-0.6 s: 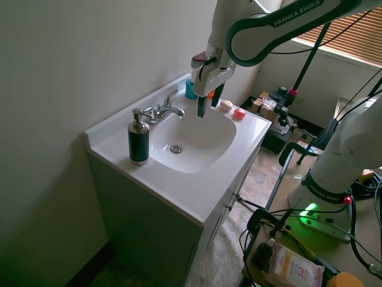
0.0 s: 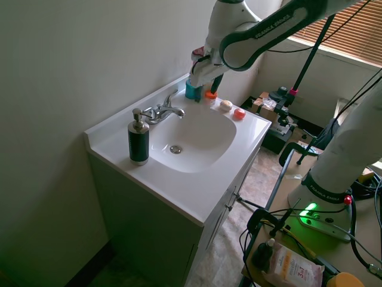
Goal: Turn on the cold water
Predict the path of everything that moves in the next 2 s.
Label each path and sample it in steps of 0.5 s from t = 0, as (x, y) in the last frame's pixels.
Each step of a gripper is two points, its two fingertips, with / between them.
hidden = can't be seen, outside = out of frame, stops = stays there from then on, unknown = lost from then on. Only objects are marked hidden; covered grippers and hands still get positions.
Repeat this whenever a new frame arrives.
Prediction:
robot gripper: (197, 102)/(213, 93) (184, 89)/(201, 80) (173, 87)/(189, 78) (175, 94)/(191, 85) (180, 100)/(196, 91)

